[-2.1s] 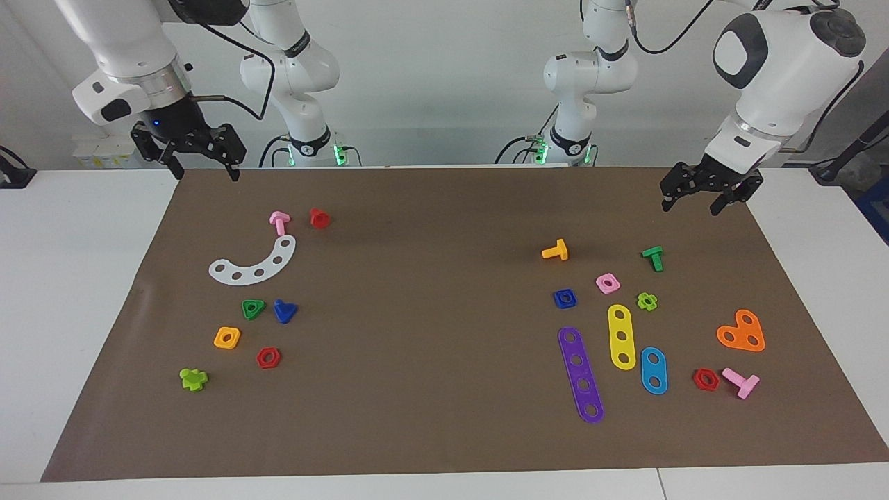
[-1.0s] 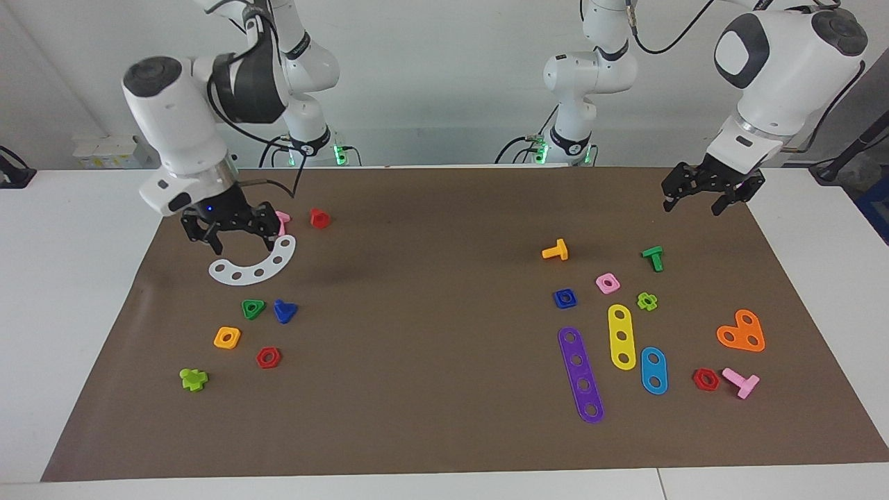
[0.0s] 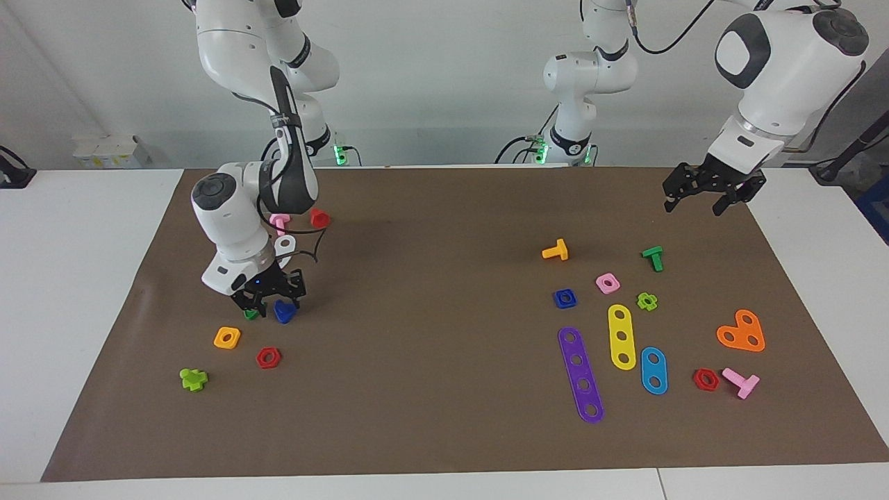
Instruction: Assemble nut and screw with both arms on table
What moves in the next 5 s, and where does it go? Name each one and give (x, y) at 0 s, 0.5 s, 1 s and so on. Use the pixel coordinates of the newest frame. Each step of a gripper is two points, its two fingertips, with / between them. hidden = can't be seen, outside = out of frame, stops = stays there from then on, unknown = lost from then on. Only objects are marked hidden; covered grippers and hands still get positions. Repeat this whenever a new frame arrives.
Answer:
blue triangular-head screw: (285, 311) (285, 311) (286, 311) (322, 307) (422, 302) (460, 303) stops
blue square nut: (564, 299) (564, 299) (564, 299) (564, 299) (564, 299) (564, 299) (564, 299) (564, 299) (564, 299) (565, 301) (543, 300)
robot's left gripper: (671, 208)/(716, 210) (671, 208)/(716, 211) (636, 219)/(681, 222) (593, 264)/(632, 265) (566, 288)/(599, 285) (561, 300)/(590, 296) (554, 299)/(579, 295) (552, 298)/(576, 294) (553, 298)/(574, 295) (556, 299)/(573, 296) (535, 299)/(554, 298)
robot's right gripper: (268, 314)/(293, 308) (273, 313)/(291, 308) (278, 312)/(286, 310) (312, 305)/(321, 304) (422, 294)/(430, 294) (460, 304)/(467, 305) (458, 302)/(467, 302) (412, 294)/(451, 298) (269, 251)/(317, 259) (176, 202)/(226, 209) (167, 173)/(218, 178)

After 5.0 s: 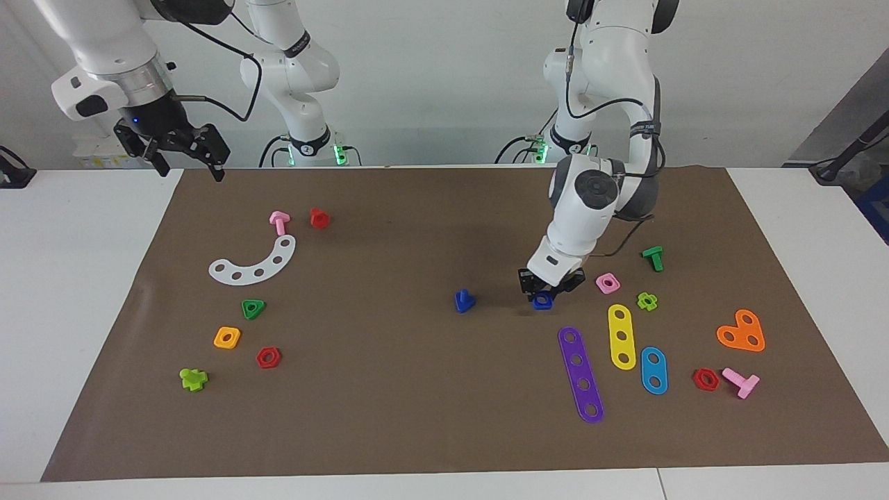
blue square nut: (543, 300) (493, 298) (471, 293) stops
robot's left gripper: (535, 298)/(553, 298) (477, 297)/(496, 297) (459, 290)/(477, 291) (459, 290)/(477, 291) (458, 290)/(477, 291) (455, 288)/(473, 289) (456, 290)/(475, 290) (456, 291)/(477, 291) (452, 292)/(489, 292) (550, 318)/(591, 316) (648, 305)/(690, 307)

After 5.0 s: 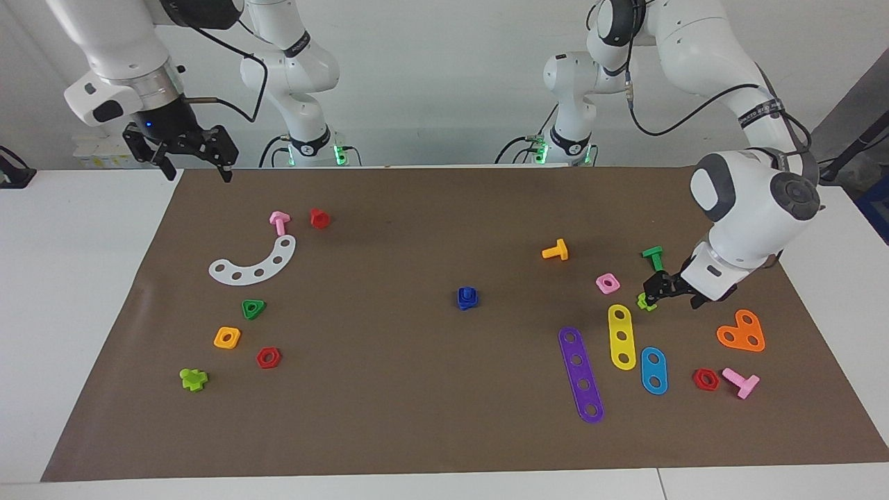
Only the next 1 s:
robot's left gripper: (649, 305)/(691, 307) (652, 246)/(694, 249) (668, 199)/(714, 199)

